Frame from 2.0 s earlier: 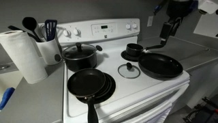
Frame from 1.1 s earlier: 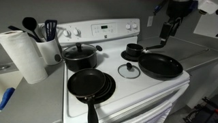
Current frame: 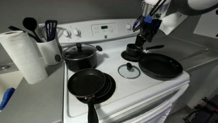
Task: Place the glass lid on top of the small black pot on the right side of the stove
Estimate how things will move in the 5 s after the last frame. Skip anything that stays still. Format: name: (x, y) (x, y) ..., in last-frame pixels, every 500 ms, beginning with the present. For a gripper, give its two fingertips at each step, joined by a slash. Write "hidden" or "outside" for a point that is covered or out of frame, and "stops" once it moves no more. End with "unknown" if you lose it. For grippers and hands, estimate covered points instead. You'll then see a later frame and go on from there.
gripper: (148, 42)/(139, 50) (154, 46)/(140, 51) (159, 55)/(143, 59) (155, 61)/(138, 64) (150, 64)/(134, 65) (140, 67)/(126, 68) (132, 66)/(119, 68) (133, 62)/(120, 64) (136, 65)/(123, 67) (136, 67)/(124, 69) (133, 69)/(127, 69)

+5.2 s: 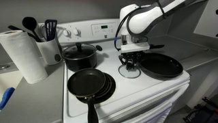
small glass lid with black knob: (130, 70) (128, 71) (122, 66) (119, 58) (119, 50) (124, 44) (128, 39) (133, 36) (138, 35) (138, 39) (136, 43)
gripper: (133, 69)/(127, 69) (131, 69)/(125, 70) (125, 64)/(120, 65) (121, 56)/(116, 57) (122, 49)/(117, 49) (127, 42)/(122, 43) (130, 39)/(125, 40) (135, 33)/(131, 34) (140, 34)/(136, 34) (140, 38)/(136, 38) (138, 42)/(134, 42)

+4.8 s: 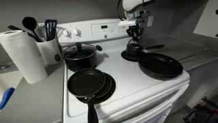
small glass lid with black knob: (137, 42) (136, 43) (136, 43) (135, 45) (135, 46) (134, 46) (135, 42) (138, 42) (137, 44) (137, 46) (135, 45)
gripper: (138, 41)/(134, 41) (137, 41)/(133, 41) (137, 42)/(133, 41) (137, 44)/(133, 43) (137, 45)/(133, 44) (135, 45)/(132, 43) (136, 40)/(133, 39) (140, 41)/(136, 39) (139, 44)/(136, 43) (139, 45)/(136, 44) (137, 45)/(134, 43)

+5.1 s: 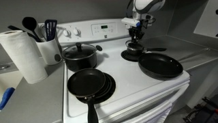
small glass lid with black knob: (135, 44) (133, 40) (134, 42) (131, 42) (131, 42) (133, 42) (135, 43) (135, 45) (135, 47) stops
gripper: (136, 44)/(132, 42) (134, 39)/(131, 37) (135, 41)/(132, 39) (132, 42)/(129, 41) (132, 41)/(129, 40) (135, 41)/(131, 40) (136, 42)/(133, 41) (136, 45)/(133, 43) (136, 45)/(133, 44) (137, 47)/(134, 46) (137, 48)/(134, 46)

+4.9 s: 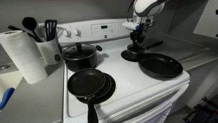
gripper: (137, 47)/(134, 46) (135, 49)/(132, 47) (135, 49)/(132, 47) (136, 48)/(133, 47) (137, 48)/(134, 46) (140, 50)/(134, 47) (142, 50)/(134, 47) (141, 48)/(133, 45) (138, 44)/(130, 41) (138, 37)/(128, 35) (142, 33)/(130, 33)

